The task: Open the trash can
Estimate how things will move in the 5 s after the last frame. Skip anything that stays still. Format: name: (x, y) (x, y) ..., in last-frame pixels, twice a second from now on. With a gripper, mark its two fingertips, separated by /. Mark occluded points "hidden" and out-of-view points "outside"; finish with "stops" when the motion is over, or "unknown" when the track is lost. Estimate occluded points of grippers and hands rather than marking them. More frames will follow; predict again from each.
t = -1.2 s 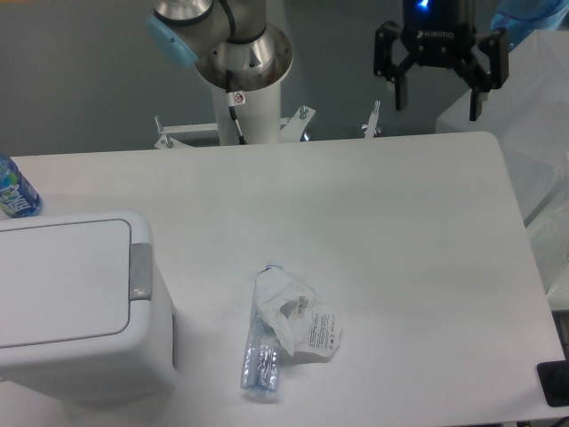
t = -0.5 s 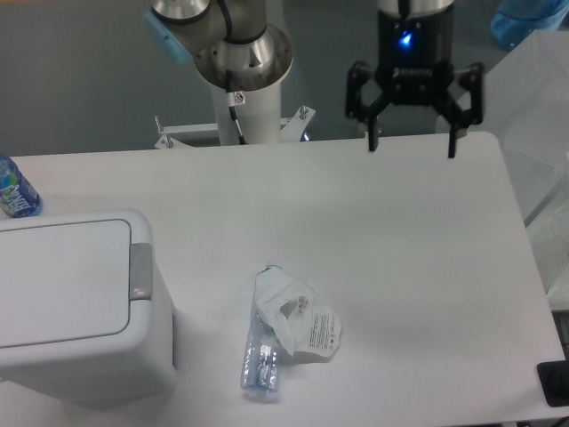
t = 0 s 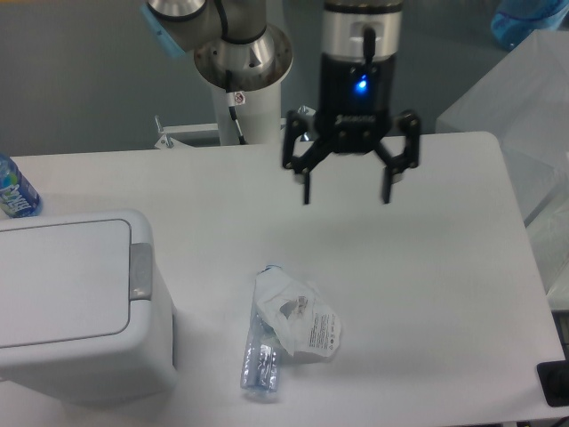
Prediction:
gripper: (389, 201)/(313, 204) (308, 242)/(237, 244) (252, 272)/(179, 271) (233, 282)/(160, 280) (225, 286)/(152, 283) (221, 289)/(149, 286) stops

